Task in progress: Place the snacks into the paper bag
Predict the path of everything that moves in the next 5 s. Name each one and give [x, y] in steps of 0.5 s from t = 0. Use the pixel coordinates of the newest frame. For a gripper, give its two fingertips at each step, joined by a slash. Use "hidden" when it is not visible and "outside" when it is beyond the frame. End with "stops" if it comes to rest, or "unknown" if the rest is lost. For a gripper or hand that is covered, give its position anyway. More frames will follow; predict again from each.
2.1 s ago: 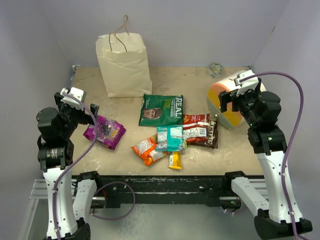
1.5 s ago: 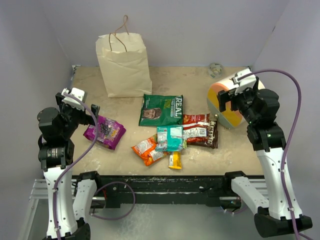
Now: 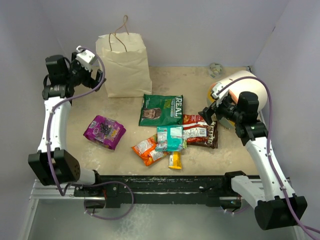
paper bag with handles: [125, 65] [125, 65] [125, 66] [123, 68] [118, 74] [116, 80] [114, 81] [112, 81] [111, 81] stops
robot's left gripper: [90, 67]/[105, 79] [98, 47]/[109, 61] [111, 45]/[119, 57] [116, 61]/[119, 65] [116, 72]/[117, 73] [119, 78]/[121, 80] [114, 75]/[122, 82] [105, 66]/[119, 78] [101, 72]/[116, 86] [104, 85]/[118, 98] [109, 98]/[121, 111]
robot's right gripper: [199, 112]/[212, 97] [199, 112]/[211, 97] [199, 112]/[213, 98] [200, 112]/[213, 98] [199, 113]/[212, 98] [198, 113]/[211, 99] [198, 114]/[210, 99] [198, 114]/[210, 100] [187, 118]/[197, 104] [172, 118]/[178, 103] [168, 125]/[171, 112]

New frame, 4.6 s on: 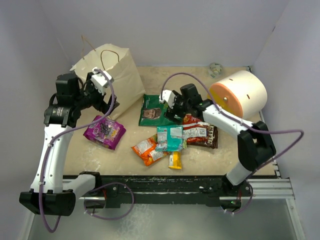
green REAL chips bag: [162, 110] [162, 110] [162, 110] [162, 110] [162, 110] [162, 110] [162, 110] [157, 109] [152, 109] stops
robot's left gripper: [105, 89]/[119, 103] [111, 101]/[123, 113] [132, 110]/[142, 120] [139, 117]/[148, 123] [140, 116]/[147, 119] [141, 118]/[145, 120] [143, 118]/[143, 118] [150, 105]/[150, 105] [154, 95]/[154, 95] [145, 102]/[147, 107] [127, 107]/[134, 113]
robot's right gripper: [169, 119]/[174, 105] [168, 125]/[171, 113] [172, 125]/[176, 113] [188, 113]/[196, 101] [188, 117]/[196, 104] [187, 116]/[195, 104] [187, 116]/[195, 104] [185, 116]/[194, 103] [185, 107]/[196, 96] [182, 107]/[192, 95] [171, 114]/[178, 101]

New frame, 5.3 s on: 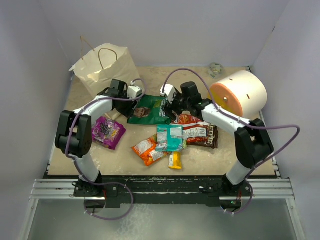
green REAL chips bag: [149, 110] [149, 110] [152, 109] [157, 107] [157, 106] [159, 112] [159, 117] [159, 119] stops
robot's left gripper: [125, 110]/[133, 116] [128, 114]/[134, 118] [134, 118]/[135, 118] [144, 106]/[144, 106] [150, 94]/[150, 94] [153, 108]/[153, 108] [153, 110]/[153, 110] [154, 113]/[154, 113] [158, 105]/[157, 120] [160, 110]/[162, 122] [160, 118]/[160, 118]
robot's right gripper: [165, 115]/[171, 103] [161, 116]/[166, 106] [163, 119]/[167, 108] [170, 105]/[176, 94] [179, 101]/[188, 88] [178, 116]/[184, 100] [179, 110]/[187, 94] [173, 110]/[176, 100] [175, 109]/[175, 108] [175, 109]/[175, 109] [175, 111]/[177, 105]

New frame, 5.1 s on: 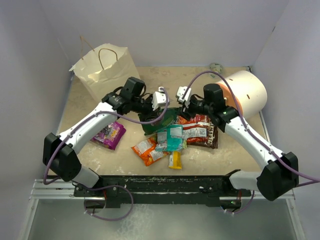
green REAL chips bag: [158, 121] [142, 106] [111, 79] [85, 62] [77, 42] [84, 35] [88, 37] [90, 41] [82, 40] [73, 31] [77, 31]
robot's left gripper: [159, 117]/[159, 117] [149, 100]/[149, 100] [100, 64]/[100, 64] [65, 48]/[65, 48] [51, 22]/[51, 22] [69, 17]/[69, 17] [71, 16]/[71, 16] [69, 22]/[69, 22] [61, 25]/[61, 25] [43, 2]/[43, 2] [64, 6]/[64, 6]
robot's right gripper: [175, 112]/[178, 103] [186, 105]/[193, 93] [189, 104]/[196, 91] [188, 104]/[195, 91] [187, 106]/[194, 93] stops

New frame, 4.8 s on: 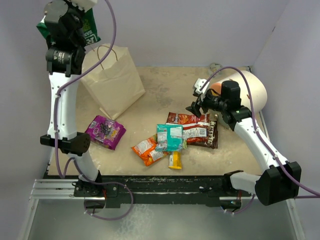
paper bag with handles: [110, 80] [111, 81] [112, 81] [115, 82] [121, 84] [127, 85] [128, 86] [129, 86] [128, 86] stops
green REAL chips bag: [70, 26] [84, 37] [99, 47] [110, 57] [118, 65] [125, 73] [128, 83] hidden hidden hidden [125, 87]
robot's left gripper: [54, 1]/[54, 1] [76, 16]/[76, 16] [93, 34]/[93, 34] [106, 57]/[106, 57] [117, 71]/[117, 71] [126, 71]/[126, 71] [129, 78]/[129, 79] [130, 85]/[131, 86] [128, 80]/[131, 83] [114, 68]/[123, 77] [102, 62]/[116, 73]
robot's right gripper: [186, 108]/[193, 95] [186, 108]/[192, 95] [186, 108]/[192, 95] [186, 108]/[192, 95] [185, 109]/[192, 95] [185, 109]/[192, 96] [185, 109]/[191, 96] [185, 109]/[191, 96] [186, 110]/[192, 96] [185, 117]/[191, 104] [182, 121]/[186, 109]

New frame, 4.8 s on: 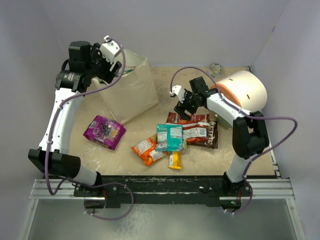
red Doritos bag: [188, 127] [188, 127] [188, 127] [187, 127] [188, 115] [184, 106] [177, 99] [172, 98] [170, 100] [162, 106] [123, 99]
robot's left gripper: [104, 61]/[117, 72] [101, 62]/[115, 73] [94, 64]/[110, 75] [89, 69]/[109, 81] [109, 81]/[123, 96] [138, 93]/[146, 109] [144, 89]/[151, 105] [154, 97]/[157, 104] [155, 101]/[155, 101] [151, 100]/[151, 100] [121, 87]/[121, 87]
robot's right gripper: [181, 118]/[187, 106] [183, 126]/[187, 115] [184, 122]/[186, 116] [184, 118]/[184, 117] [190, 103]/[190, 103] [190, 98]/[190, 98] [188, 88]/[188, 88] [185, 90]/[185, 90] [184, 92]/[184, 92] [182, 99]/[185, 91] [183, 102]/[188, 90]

